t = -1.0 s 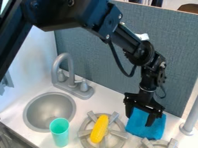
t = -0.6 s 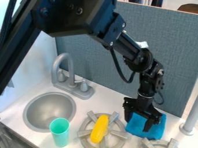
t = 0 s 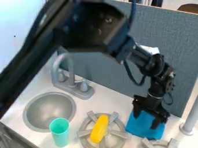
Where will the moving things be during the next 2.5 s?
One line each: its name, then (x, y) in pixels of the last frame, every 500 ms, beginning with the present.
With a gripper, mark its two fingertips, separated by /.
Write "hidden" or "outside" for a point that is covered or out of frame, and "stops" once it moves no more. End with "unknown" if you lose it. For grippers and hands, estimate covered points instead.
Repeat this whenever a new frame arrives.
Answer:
blue cloth: (146, 123) (146, 123) (141, 118) (129, 108) (121, 107) (121, 107)
black robot gripper: (136, 117)/(153, 129) (134, 122)/(151, 133) (128, 117)/(143, 128) (114, 106)/(128, 116) (101, 105)/(117, 113) (94, 100)/(111, 106)

